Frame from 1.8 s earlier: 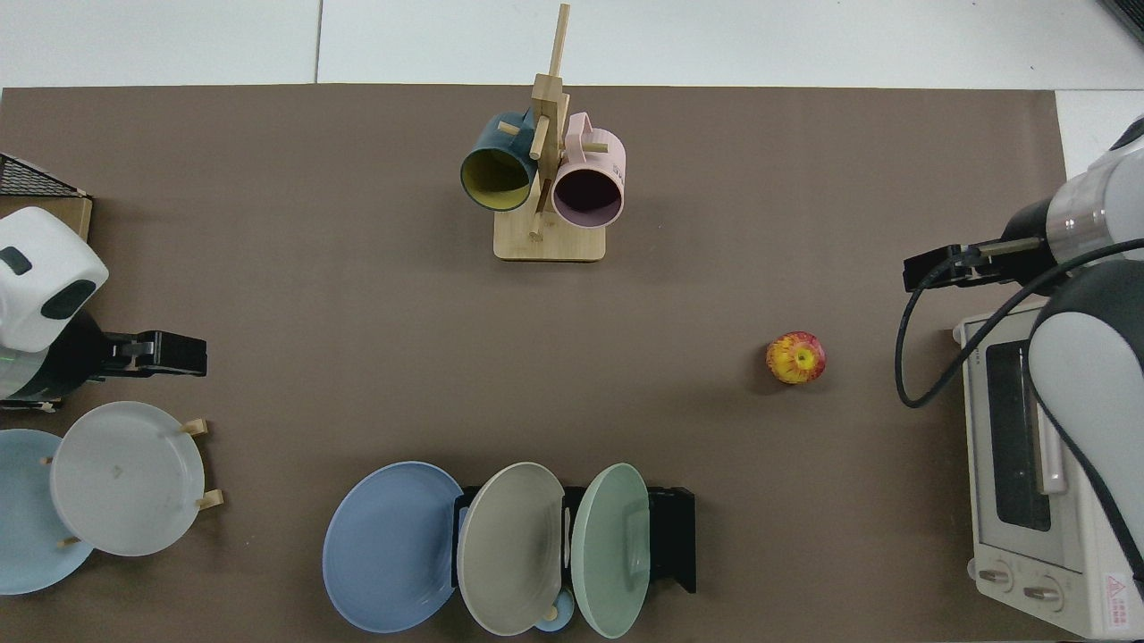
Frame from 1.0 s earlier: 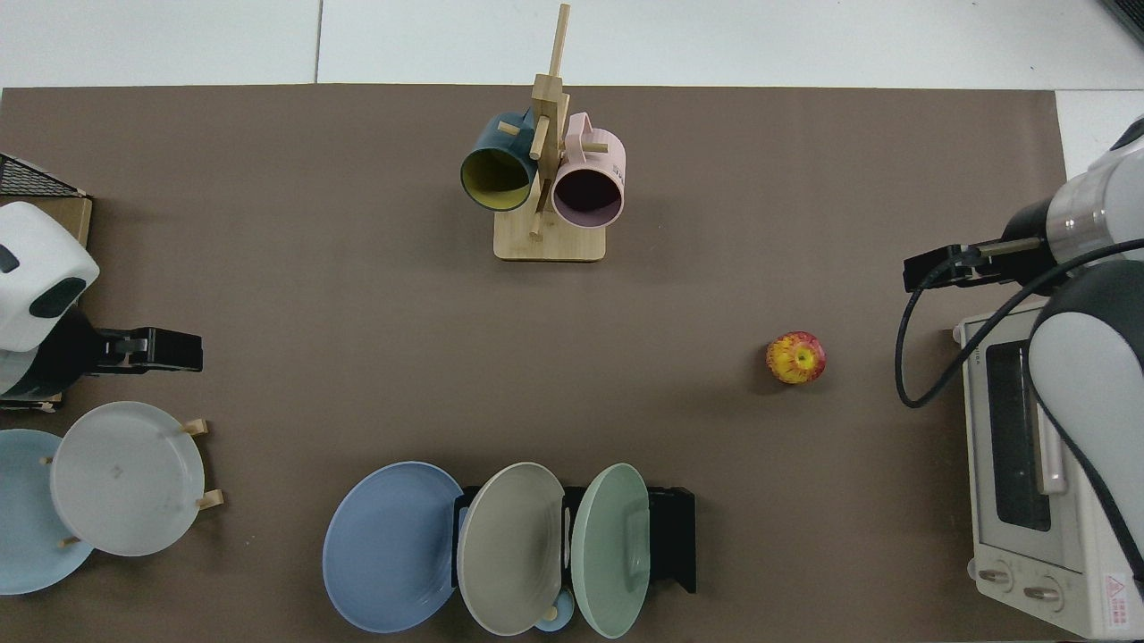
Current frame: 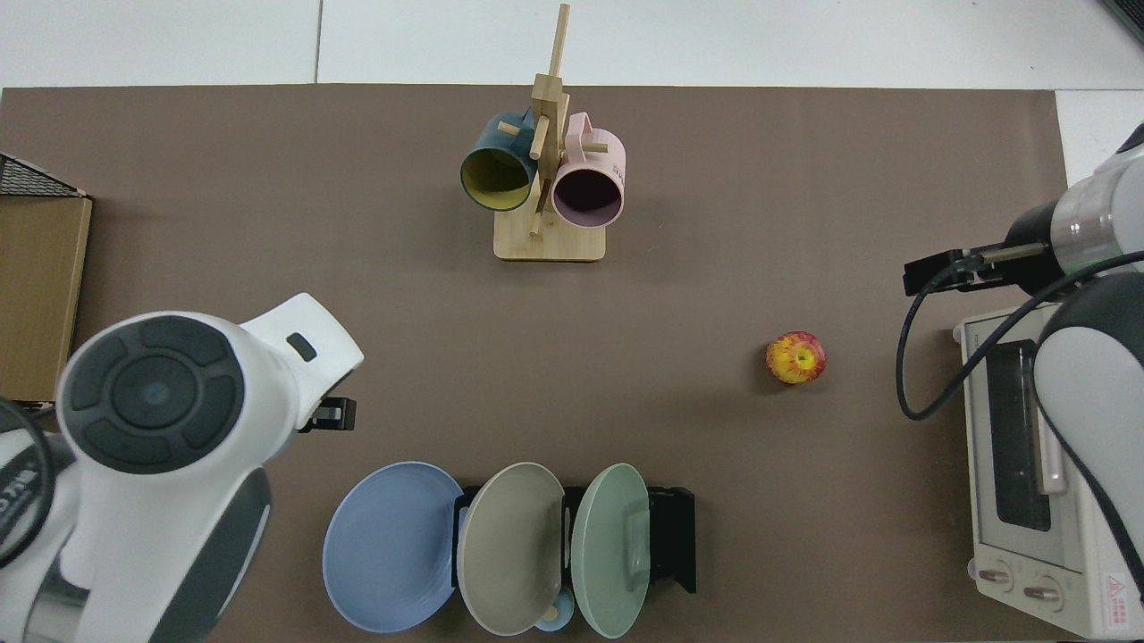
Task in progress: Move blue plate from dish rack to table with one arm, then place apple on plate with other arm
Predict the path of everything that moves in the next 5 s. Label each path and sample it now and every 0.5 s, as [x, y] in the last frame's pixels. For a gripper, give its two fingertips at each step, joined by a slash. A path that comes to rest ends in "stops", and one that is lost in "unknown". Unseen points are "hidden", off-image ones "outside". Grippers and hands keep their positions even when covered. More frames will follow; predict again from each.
blue plate: [393, 547] [393, 547] [393, 547] [393, 547] [393, 547] [393, 547] [393, 547] [392, 548] [391, 517] [389, 405] [451, 371]
red-yellow apple: [795, 357] [795, 357] [795, 357] [795, 357] [795, 357] [795, 357] [798, 353] [810, 339] [845, 317] [874, 307] [880, 305]
robot's left gripper: [324, 419]/[226, 414] [350, 469]/[259, 462] [358, 486]/[273, 478] [383, 502]/[304, 493] [378, 512]/[305, 500] [367, 515]/[325, 508] [349, 516]/[339, 514] [351, 517]/[345, 516] [324, 478]/[316, 476] [292, 380]/[283, 381] [378, 364]/[371, 366]
robot's right gripper: [1002, 277]/[913, 287] [916, 317]/[837, 323] [868, 339]/[798, 344] [841, 347]/[775, 350] [825, 351]/[763, 355] [815, 357]/[764, 359] [819, 340]/[770, 343] [851, 316]/[796, 317] [882, 306]/[822, 307] [904, 303]/[842, 303] [906, 305]/[844, 305]

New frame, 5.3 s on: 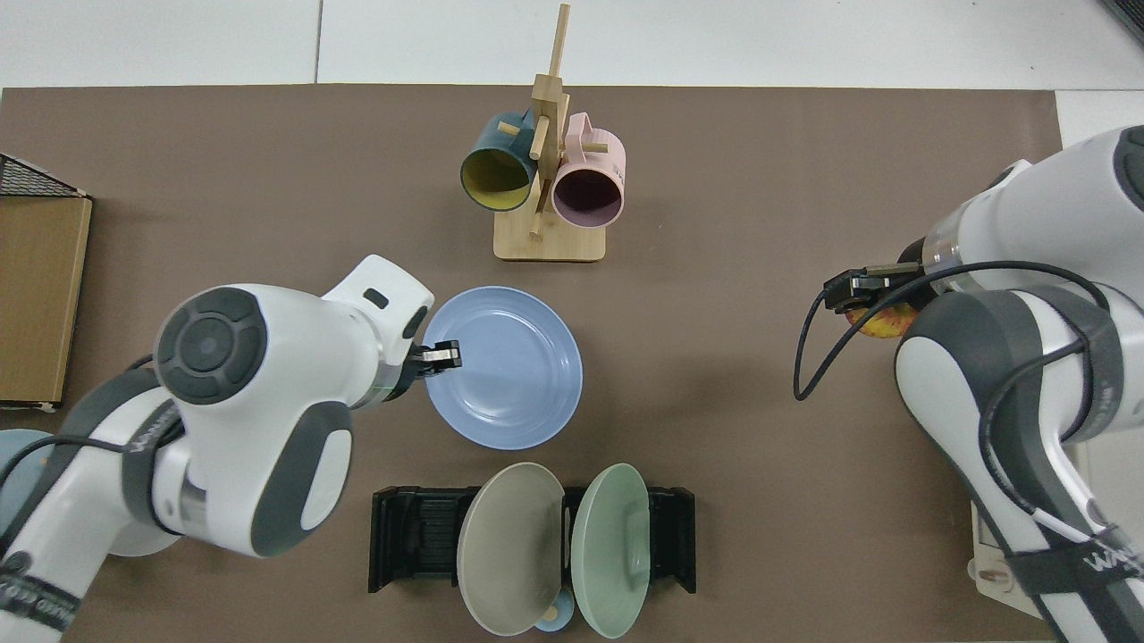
blue plate: [502, 368] [553, 373] [567, 380] stops
red-yellow apple: [881, 305] [881, 307] [880, 307] [878, 308] [872, 311] [821, 323] [670, 353] [594, 376] [567, 383] stops
robot's left gripper: [436, 366]/[430, 367] [496, 368]/[490, 369] [511, 373]/[506, 374] [518, 365]/[498, 367] [488, 362]/[424, 366] [292, 369]/[206, 365] [174, 373]/[84, 364] [179, 374]/[89, 364] stops
robot's right gripper: [906, 305]/[844, 305] [905, 306]/[843, 306] [904, 307]/[843, 307] [902, 307]/[841, 308] [898, 308]/[837, 309] [821, 320]/[761, 319] [700, 347]/[643, 339] [614, 382]/[561, 371] [588, 389]/[540, 378] [604, 375]/[541, 359] [763, 287]/[689, 280]

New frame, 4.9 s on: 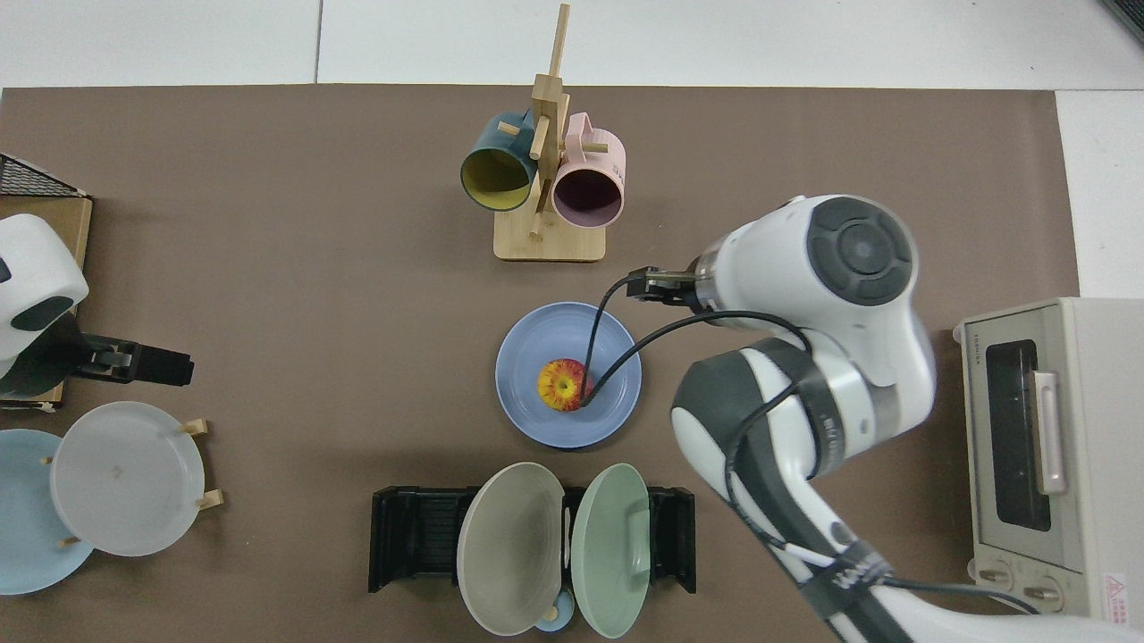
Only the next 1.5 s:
robot's right gripper: [708, 308]/[637, 297] [923, 259]/[846, 261] [1017, 297]/[933, 292] [1005, 298]/[919, 297]

